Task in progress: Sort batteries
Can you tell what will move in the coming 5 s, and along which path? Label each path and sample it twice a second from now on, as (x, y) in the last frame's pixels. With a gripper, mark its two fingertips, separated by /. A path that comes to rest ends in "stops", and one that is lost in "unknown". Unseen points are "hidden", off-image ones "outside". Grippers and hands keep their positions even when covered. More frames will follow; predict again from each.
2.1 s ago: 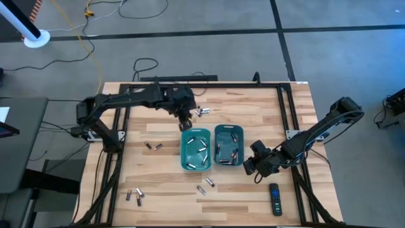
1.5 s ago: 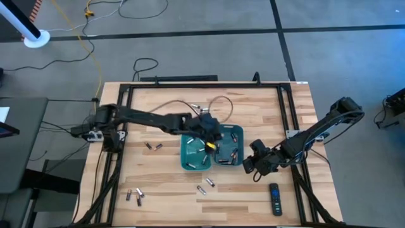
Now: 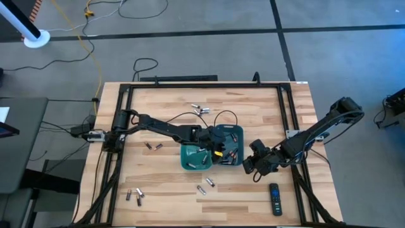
robot's left gripper: (225, 146)/(226, 149) (225, 146)/(226, 149) (230, 144)/(232, 147) (232, 140)/(233, 146) (227, 131)/(228, 137) (210, 106)/(212, 111) (197, 99)/(197, 104) (195, 104)/(194, 108) (196, 104)/(195, 109) (195, 106)/(194, 109) (193, 107)/(193, 108)

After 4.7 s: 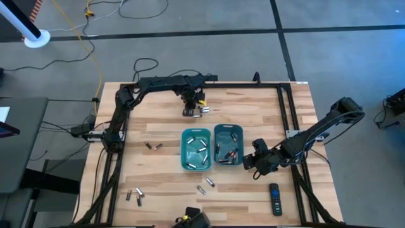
silver battery: (196, 106) hidden hidden hidden hidden hidden hidden hidden hidden (192, 141) (192, 141)
robot's left gripper: (194, 108)/(194, 109) (191, 105)/(191, 106) (193, 99)/(193, 100) (196, 123)/(196, 125) (193, 139)/(193, 141) (194, 146)/(194, 147) (193, 147)/(194, 149) (195, 146)/(196, 150) (195, 140)/(195, 145) (183, 131)/(184, 136) (175, 129)/(177, 133)
robot's right gripper: (243, 161)/(247, 160) (243, 161)/(246, 160) (243, 161)/(246, 160) (243, 161)/(246, 160) (243, 162)/(246, 160) (243, 162)/(246, 160) (243, 162)/(246, 160) (242, 162)/(245, 160) (243, 161)/(246, 159) (258, 153)/(261, 150) (258, 153)/(262, 147)

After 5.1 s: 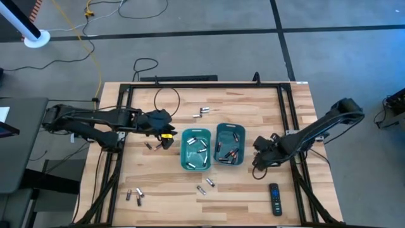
robot's right gripper: (257, 155)/(262, 148) (256, 157)/(260, 151) (257, 156)/(258, 155) (262, 153)/(262, 152) (239, 141)/(240, 140) (227, 150)/(227, 150) (228, 151)/(229, 151) (230, 153)/(230, 152) (230, 154)/(231, 153) (226, 148)/(226, 147) (229, 152)/(229, 151)

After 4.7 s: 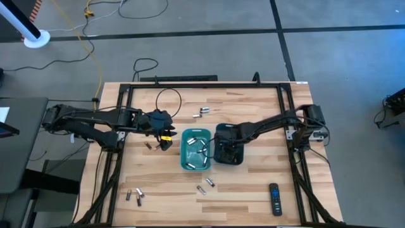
robot's left gripper: (175, 129)/(177, 133) (175, 129)/(177, 133) (175, 129)/(177, 133) (175, 129)/(177, 133) (175, 129)/(177, 133) (176, 129)/(177, 133) (175, 126)/(177, 130) (177, 121)/(179, 125) (188, 112)/(189, 116) (197, 113)/(197, 117) (199, 113)/(199, 117)
robot's right gripper: (228, 150)/(229, 149) (229, 152)/(229, 152) (233, 155)/(233, 155) (235, 156)/(235, 155) (234, 157)/(234, 152) (233, 156)/(233, 149) (234, 152)/(236, 147) (242, 150)/(245, 147) (246, 148)/(249, 146) stops

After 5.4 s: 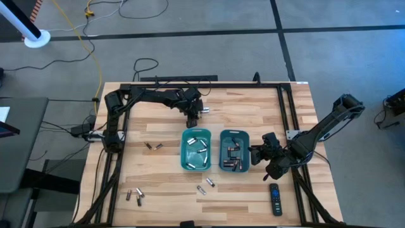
silver battery: (197, 116) (197, 116) hidden hidden hidden hidden hidden (208, 158) stops
robot's left gripper: (197, 116)/(197, 120) (195, 116)/(195, 118) (196, 112)/(196, 113) (199, 131)/(199, 132) (199, 144)/(199, 146) (197, 146)/(199, 149) (199, 145)/(202, 150) (199, 132)/(202, 138) (197, 113)/(199, 119) (182, 99)/(185, 105) (163, 122)/(166, 127)
robot's right gripper: (247, 148)/(251, 146) (248, 148)/(251, 146) (247, 148)/(251, 146) (250, 156)/(253, 153) (255, 166)/(257, 162) (257, 170)/(259, 165) (258, 169)/(259, 165) (258, 168)/(260, 164) (259, 166)/(262, 163) (257, 135)/(259, 133) (251, 125)/(253, 122)

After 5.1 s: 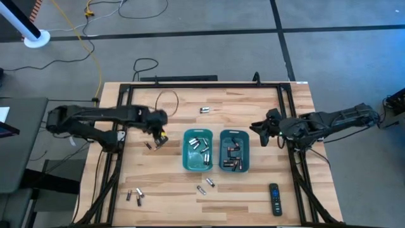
robot's left gripper: (161, 128)/(164, 132) (156, 142)/(159, 146) (155, 146)/(158, 149) (157, 144)/(158, 145) (173, 129)/(174, 130) (203, 126)/(204, 127) (216, 133)/(217, 134) (217, 133)/(217, 135) (232, 147)/(233, 148) (231, 149)/(231, 151) (231, 148)/(231, 151)
robot's right gripper: (249, 127)/(252, 124) (248, 134)/(250, 130) (248, 135)/(250, 132) (251, 138)/(253, 134) (258, 144)/(260, 141) (261, 147)/(263, 144) stops

